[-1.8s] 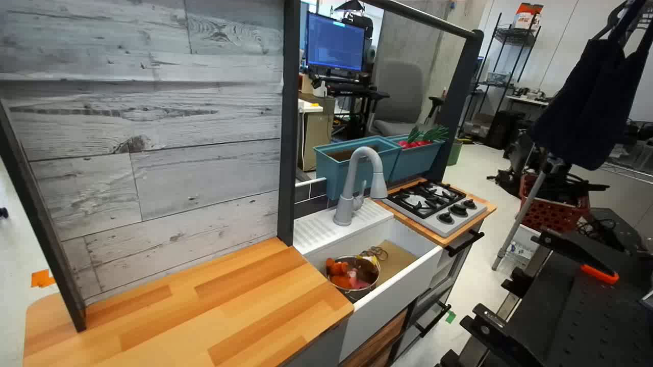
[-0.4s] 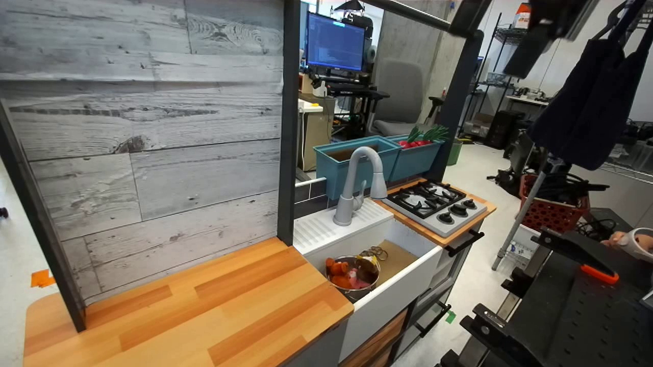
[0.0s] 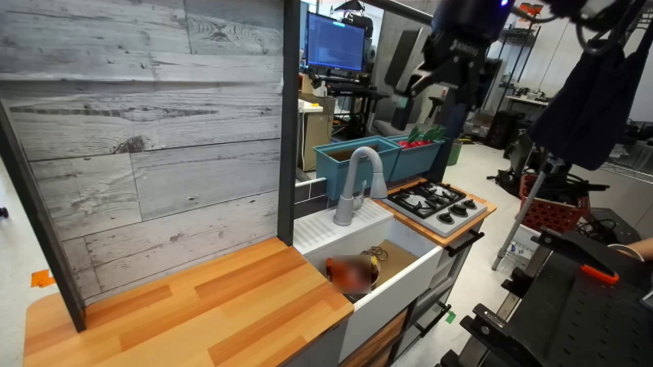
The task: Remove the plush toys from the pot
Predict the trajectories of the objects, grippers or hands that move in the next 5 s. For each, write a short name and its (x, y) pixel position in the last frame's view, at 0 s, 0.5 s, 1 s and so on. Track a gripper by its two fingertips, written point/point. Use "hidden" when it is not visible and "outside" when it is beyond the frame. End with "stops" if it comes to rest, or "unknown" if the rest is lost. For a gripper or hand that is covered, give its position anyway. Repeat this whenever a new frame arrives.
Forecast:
dark brown plush toy: (366, 267) (366, 267) (366, 267) (366, 267) (366, 267) (366, 268) (366, 269) (350, 261) (315, 240) (265, 234) (245, 257)
gripper: (449, 136)/(400, 129) (417, 158)/(372, 155) (409, 179)/(364, 177) (403, 232)/(365, 238) (393, 243)/(359, 253) (389, 264)/(364, 272) (378, 270)/(372, 272) (360, 265)/(359, 266) (334, 250)/(333, 251) (276, 240)/(274, 241) (248, 261)/(246, 261)

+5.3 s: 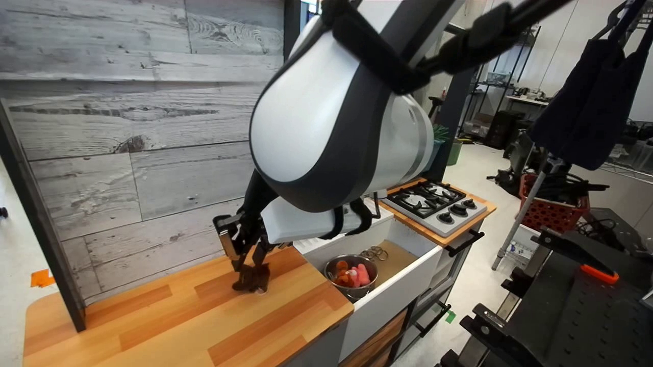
gripper: (254, 263)/(238, 266) (271, 234)/(226, 240) (291, 217)/(241, 221) (317, 208)/(273, 212) (355, 231)/(317, 237) (356, 258)/(319, 265) (362, 265)/(326, 274) (365, 265)/(329, 275) (375, 272)/(344, 281) (373, 287)/(362, 290) (360, 285)/(359, 285)

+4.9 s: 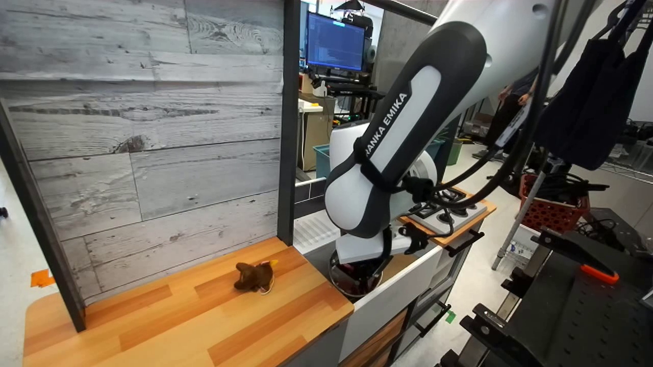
orange plush toy: (346, 277) (324, 257) (254, 239) (204, 263) (183, 303) (183, 314) stops
gripper: (365, 290)/(363, 290) (335, 250)/(333, 250) (285, 216)/(283, 216) (199, 247)/(197, 247) (212, 292)/(189, 293) (223, 266)/(163, 266) (235, 249)/(167, 249) (264, 248)/(207, 249) (331, 232)/(288, 233) (355, 255)/(316, 257) (357, 248)/(320, 251)

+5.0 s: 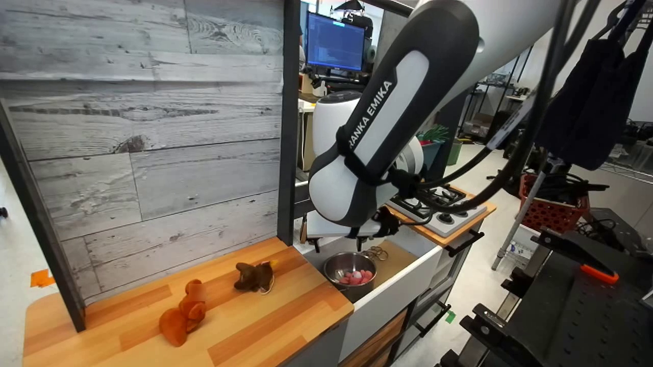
pink plush toy: (355, 277) (355, 277) (355, 277) (355, 277) (354, 277) (352, 277) (348, 275) (333, 265) (299, 237) (274, 210) (292, 195)
gripper: (357, 248)/(320, 251) (370, 265)/(342, 269) (369, 270)/(344, 274) (356, 274)/(341, 277) (369, 272)/(335, 281) (362, 273)/(338, 280) (344, 276)/(339, 278) (331, 263)/(327, 263) (298, 231)/(294, 232) (272, 208)/(267, 208) (291, 199)/(286, 198)

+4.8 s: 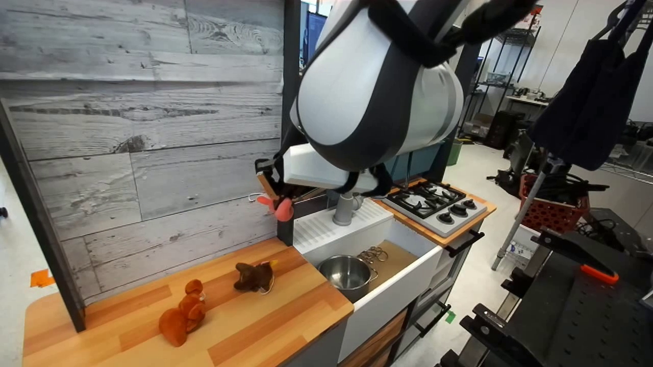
pink plush toy: (278, 208) (313, 176) (346, 157) (375, 157) (404, 158) (419, 158) hidden hidden (391, 196) (401, 191) (413, 186)
gripper: (282, 206)/(277, 206) (310, 185)/(305, 184) (363, 143)/(359, 141) (417, 142)/(414, 139) (441, 161)/(438, 158) (420, 158)/(418, 156) (423, 171)/(421, 169) (375, 192)/(373, 190) (393, 199)/(391, 197) (410, 190)/(409, 188) (418, 187)/(417, 184)

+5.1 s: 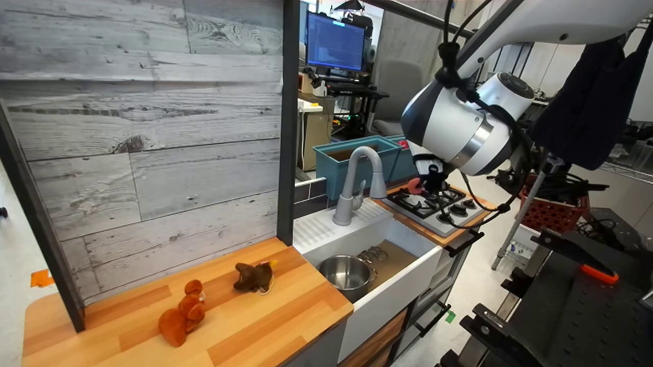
pink plush toy: (414, 186) (381, 200) (371, 205) stops
gripper: (419, 187)/(417, 184) (394, 188)/(387, 172) (370, 200)/(352, 171) (372, 197)/(354, 168) (368, 154)/(353, 120) (385, 145)/(365, 106) (392, 171)/(367, 135) (380, 252)/(341, 223) (380, 263)/(339, 237) (432, 242)/(384, 230) (498, 178)/(447, 185)

